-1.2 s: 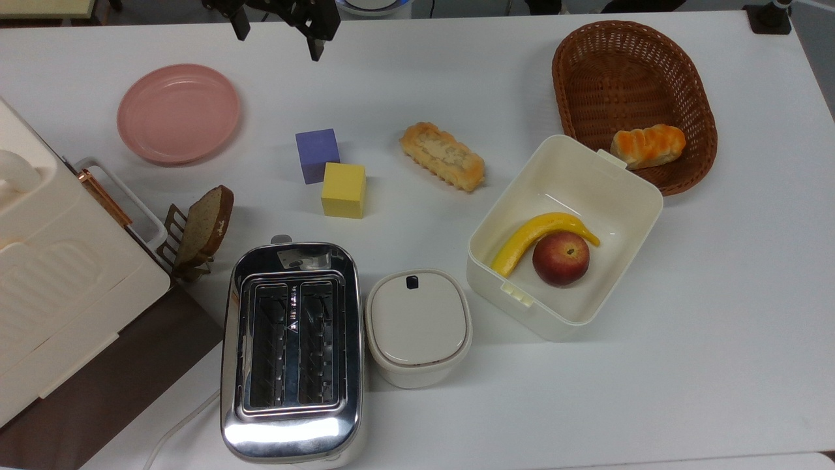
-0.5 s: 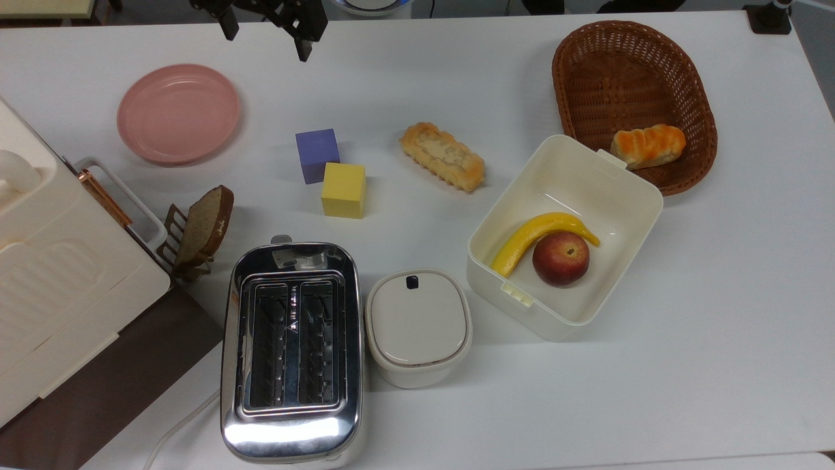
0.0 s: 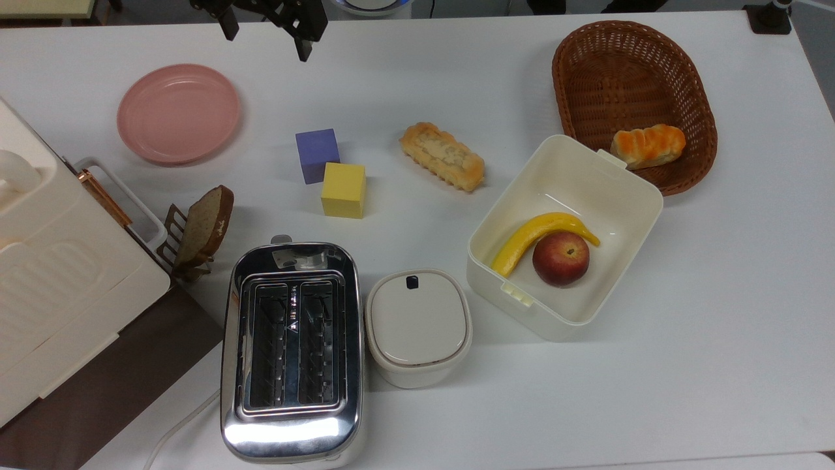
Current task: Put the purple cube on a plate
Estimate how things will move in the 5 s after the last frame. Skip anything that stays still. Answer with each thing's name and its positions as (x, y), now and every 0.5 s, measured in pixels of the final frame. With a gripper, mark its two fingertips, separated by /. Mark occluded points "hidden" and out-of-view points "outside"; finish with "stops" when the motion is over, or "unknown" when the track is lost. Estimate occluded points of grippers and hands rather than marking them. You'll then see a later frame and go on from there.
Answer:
purple cube: (318, 155) (318, 155) (318, 155) (318, 155) (318, 155) (318, 155) (318, 155) (318, 155) (318, 155) (322, 155) (304, 133)
gripper: (236, 36)/(303, 54) (236, 36)/(303, 54) (236, 36)/(303, 54) (236, 36)/(303, 54) (236, 36)/(303, 54) (240, 39)/(309, 47) (246, 70)/(310, 69) (250, 121)/(307, 117) (269, 132)/(324, 126) (290, 156)/(344, 151) (306, 146)/(340, 142)

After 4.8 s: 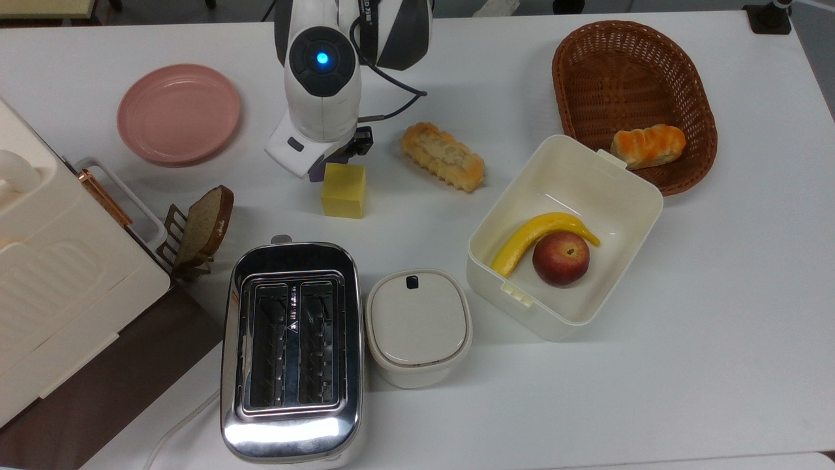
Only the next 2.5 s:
purple cube: (326, 155) (271, 101) (184, 81) (153, 85) (162, 95) (162, 95)
gripper: (307, 160)/(344, 156) (255, 105)/(291, 99) (147, 73)/(182, 68) (137, 92)/(180, 87) (144, 99)/(200, 98) (221, 42)/(289, 48)

